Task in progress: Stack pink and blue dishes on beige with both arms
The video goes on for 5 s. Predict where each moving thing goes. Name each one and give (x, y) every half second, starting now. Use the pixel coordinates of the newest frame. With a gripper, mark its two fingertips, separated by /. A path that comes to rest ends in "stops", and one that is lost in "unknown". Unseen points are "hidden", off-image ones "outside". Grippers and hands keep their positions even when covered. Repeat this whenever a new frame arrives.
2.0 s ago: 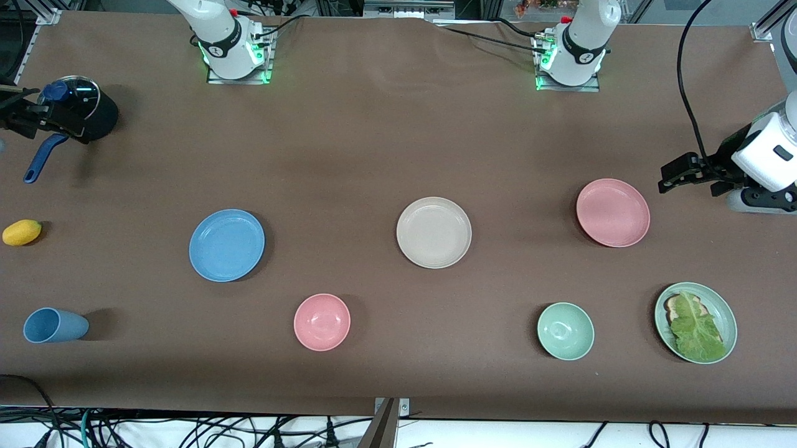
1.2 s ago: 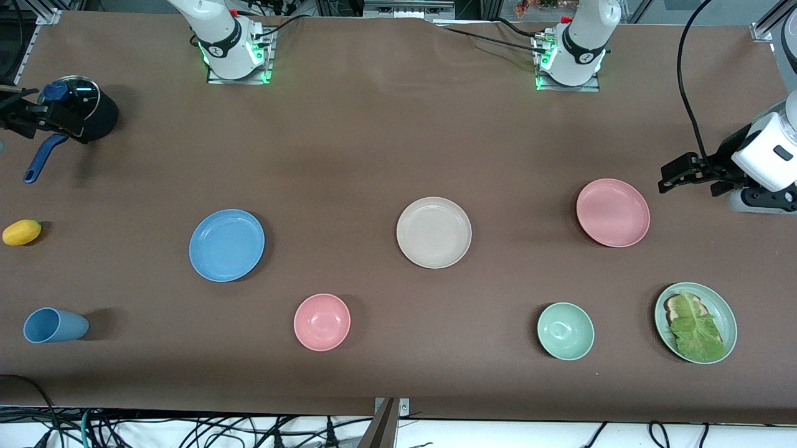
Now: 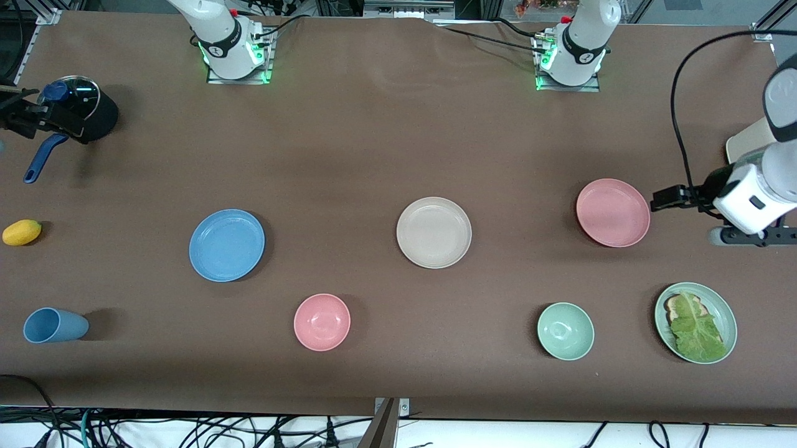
robot's left gripper: (654, 206)/(697, 207) (682, 223)/(720, 225) (684, 230)/(714, 235) (672, 233)/(696, 238) (656, 225)/(679, 229) (645, 222)/(667, 226) (641, 218)/(661, 222) (635, 207)/(655, 210) stops

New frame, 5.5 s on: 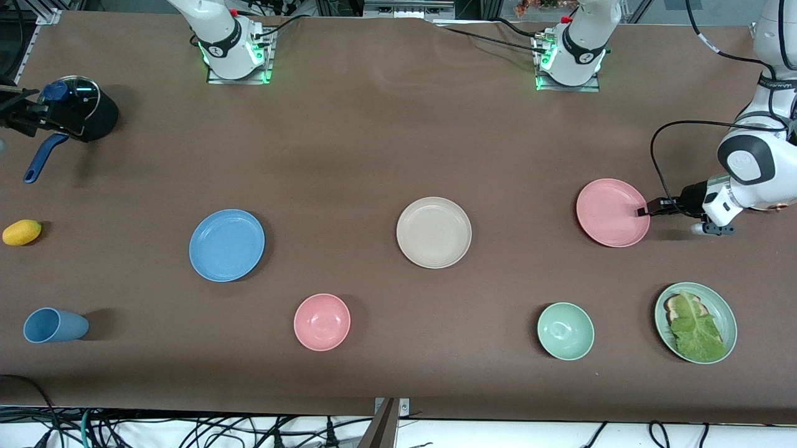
pink plate: (613, 213) (614, 213) (611, 215) (575, 220) (539, 226) (505, 230) (475, 230) (451, 230) (445, 230) (439, 230) (435, 231)
robot's left gripper: (638, 213)/(646, 214) (641, 213)/(642, 213) (646, 214)/(647, 214) (630, 220)/(631, 220) (586, 221)/(588, 221) (539, 222)/(540, 221) (504, 221)/(505, 221) (484, 215)/(485, 214) (476, 216)/(478, 216) (469, 212)/(470, 212) (467, 214)/(470, 213)

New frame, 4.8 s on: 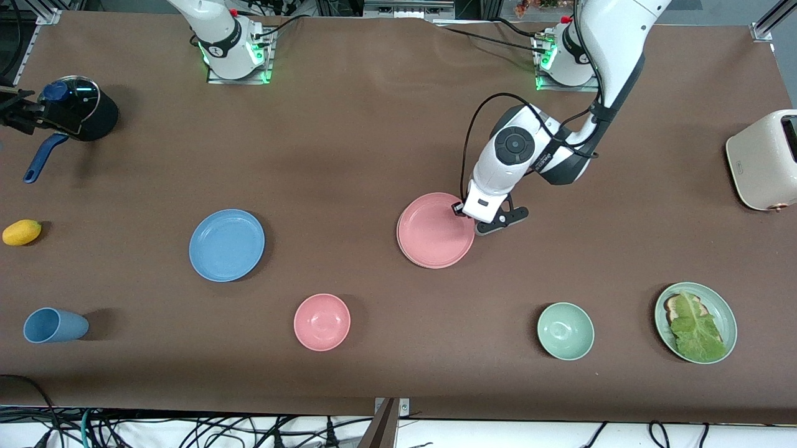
blue plate: (227, 245) (227, 245) (227, 245) (227, 245) (227, 245) (227, 245) (227, 245) (226, 247) (228, 247) (268, 235) (354, 229)
robot's left gripper: (468, 213)/(469, 212) (463, 217)/(476, 212) (484, 232)/(517, 226) (567, 237)/(606, 241) (624, 227)/(666, 234) (649, 201)/(696, 206) (657, 188)/(705, 193) (664, 171)/(714, 175) (650, 149)/(701, 157) (664, 138)/(716, 142) (672, 140)/(723, 141)
robot's right gripper: (34, 130)/(83, 136) (36, 129)/(84, 135) (49, 132)/(96, 137) (88, 196)/(129, 200) (139, 232)/(172, 238) (168, 246)/(197, 249) (181, 248)/(199, 250) (189, 248)/(190, 248) (190, 246)/(192, 246) (219, 235)/(220, 235) (317, 232)/(318, 232)

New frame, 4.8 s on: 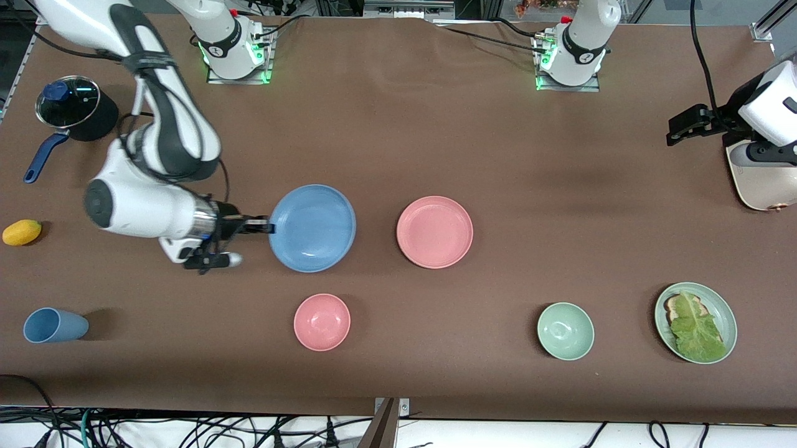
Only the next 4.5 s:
blue plate: (313, 228) (399, 230) (434, 225) stops
robot's right gripper: (269, 230)/(270, 230) (361, 230)/(362, 230) (395, 228)/(396, 227) (397, 233)/(398, 232) (386, 236)/(404, 233) (328, 233)/(363, 228) (209, 210)/(253, 212) (94, 183)/(139, 195) (53, 146)/(97, 160) (54, 144)/(100, 156)

